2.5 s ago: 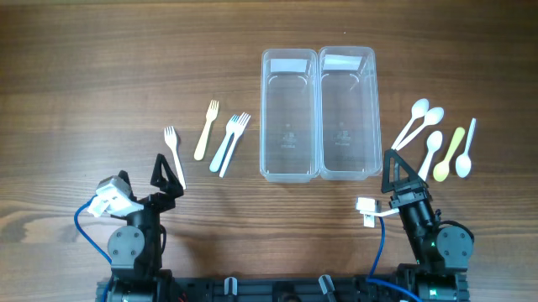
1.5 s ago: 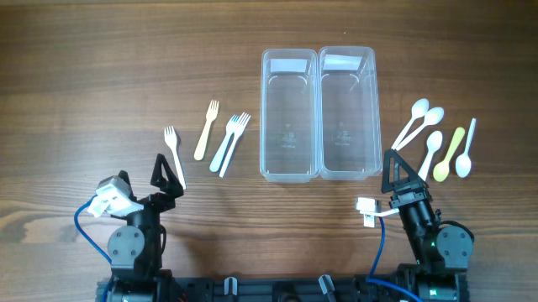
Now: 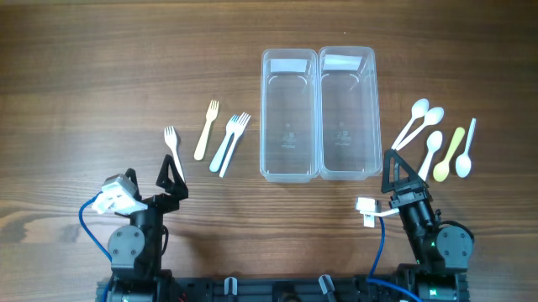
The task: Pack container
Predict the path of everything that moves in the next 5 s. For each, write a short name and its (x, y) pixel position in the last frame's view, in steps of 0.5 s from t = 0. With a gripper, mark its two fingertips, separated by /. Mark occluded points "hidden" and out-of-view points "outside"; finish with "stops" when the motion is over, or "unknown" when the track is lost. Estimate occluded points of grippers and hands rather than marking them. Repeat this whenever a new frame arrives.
clear plastic container: (349, 113) (349, 113) (349, 113) (349, 113) (349, 113) (349, 113) (349, 113) (350, 112) (356, 116) (367, 148) (365, 139)
robot's right gripper: (397, 159)/(389, 151) (397, 159)/(389, 151) (397, 159)/(389, 151) (380, 163)/(374, 157) (360, 171)/(358, 154) (358, 169)/(351, 154) (359, 161)/(355, 149) (361, 157)/(378, 134) (367, 165)/(376, 139) (363, 177)/(359, 154) (362, 183)/(356, 159)

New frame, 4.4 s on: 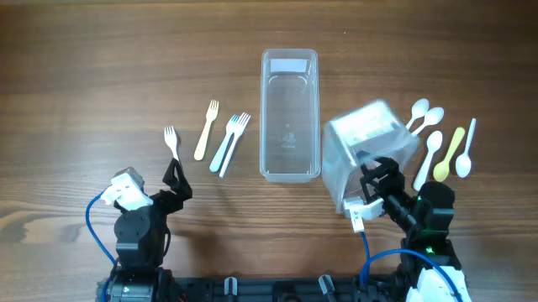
clear plastic container: (289, 115) (289, 115) (288, 116) (288, 116) (288, 116) (286, 116) (281, 115) (276, 115) stops
clear plastic container: (367, 153) (365, 137) (368, 144) (373, 146) (378, 142) (380, 133) (376, 118) (373, 104) stops
robot's left gripper: (140, 176)/(174, 161) (140, 176)/(174, 161) (141, 177)/(175, 162) (141, 177)/(175, 162) (141, 177)/(175, 162) (141, 177)/(175, 162) (141, 177)/(175, 162) (141, 177)/(175, 162) (141, 177)/(175, 162) (146, 176)/(180, 162) (166, 176)/(199, 168)
robot's right gripper: (363, 177)/(360, 154) (361, 182)/(357, 158) (363, 182)/(354, 160) (362, 183)/(354, 161) (361, 177)/(358, 154) (355, 153)/(380, 127) (349, 152)/(386, 124) (351, 153)/(388, 136) (356, 141)/(392, 132) (350, 139)/(379, 138) (382, 109)/(398, 112)

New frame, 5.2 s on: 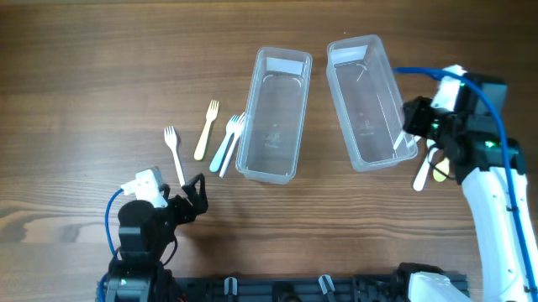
clear plastic container: (275, 115) (275, 115) (275, 115) (275, 115) (275, 115) (276, 115) (284, 115) stops
clear plastic container: (370, 103) (370, 103) (357, 107) (345, 107) (340, 107) (342, 107) (348, 107) stops
robot's left gripper: (169, 187)/(201, 177) (156, 162)/(194, 150) (159, 164)/(196, 151) (158, 159)/(196, 147) (205, 157)/(214, 157) (231, 147)/(231, 147) (253, 151)/(253, 151) (215, 121)/(238, 127) (155, 124)/(206, 127) (152, 131)/(202, 134) (155, 133)/(205, 137)
robot's right gripper: (409, 107)/(415, 109) (414, 128)/(415, 128) (387, 131)/(387, 131) (369, 128)/(369, 128) (393, 105)/(394, 105) (397, 107)/(397, 107) (396, 110)/(396, 110) (427, 116)/(432, 119) (419, 146)/(436, 160) (420, 143)/(436, 156) (425, 153)/(428, 155)

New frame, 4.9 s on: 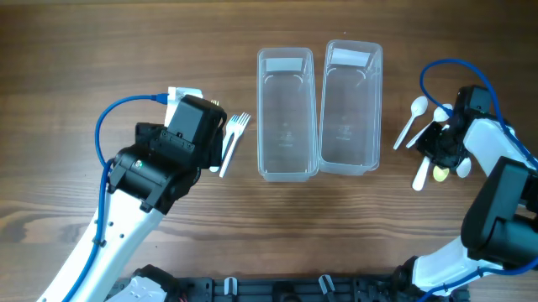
white spoon with wide handle: (428, 158) (415, 149) (377, 108) (337, 125) (329, 131) stops
yellow plastic spoon: (448, 156) (448, 156) (448, 156) (448, 156) (448, 156) (448, 156) (447, 156) (444, 155) (441, 132) (437, 105) (378, 86)
robot's right gripper: (423, 151)/(430, 156) (430, 143)/(431, 144) (386, 95)/(388, 95) (338, 112)/(356, 113) (448, 83)/(478, 100) (448, 125)/(467, 142) (439, 139)/(454, 152) (441, 148)/(447, 153) (441, 150)/(445, 154) (436, 134)/(438, 136) (374, 85)/(376, 86)

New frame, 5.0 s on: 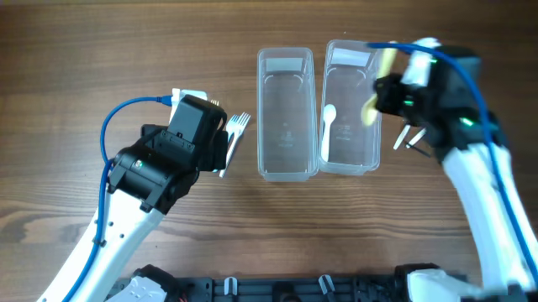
yellow plastic spoon: (378, 86) (348, 122) (346, 133) stops
white spoon with thin handle: hidden (466, 151) (466, 151) (466, 151) (463, 142) (459, 122) (382, 96) (358, 125) (359, 130) stops
robot's right gripper: (374, 85)/(376, 86) (366, 93)/(388, 99) (503, 112)/(519, 130) (469, 132)/(484, 144) (465, 144)/(471, 149) (460, 130)/(460, 130) (377, 82)/(377, 82) (352, 98)/(375, 103) (434, 94)/(453, 110) (424, 118)/(440, 133) (429, 130)/(430, 131)

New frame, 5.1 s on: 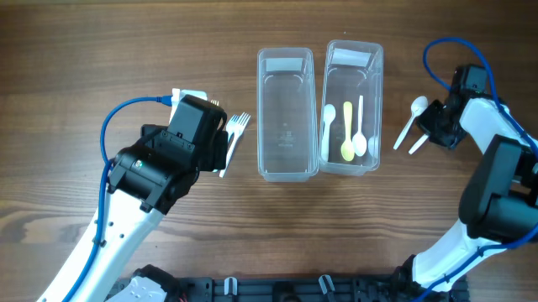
white spoon with thin handle: (433, 128) (419, 70) (356, 110) (346, 104) stops
white spoon with thin handle: (413, 120) (413, 120) (413, 120) (413, 120) (412, 121) (416, 108) (413, 86) (353, 106) (338, 119) stops
robot's left gripper: (162, 136)/(212, 140) (162, 136)/(212, 140) (162, 136)/(212, 140) (162, 136)/(212, 140) (162, 136)/(212, 140) (162, 136)/(212, 140) (162, 136)/(212, 140) (193, 142)/(240, 148) (168, 137)/(214, 127) (152, 151)/(184, 134) (164, 155)/(184, 148)
robot's right gripper: (430, 132)/(430, 132) (408, 78)/(409, 78) (350, 103)/(368, 109) (408, 86)/(428, 99) (399, 116)/(417, 127) (414, 124)/(414, 124) (405, 77)/(406, 77) (347, 104)/(364, 108) (422, 66)/(462, 82) (421, 98)/(460, 114) (416, 100)/(450, 116)

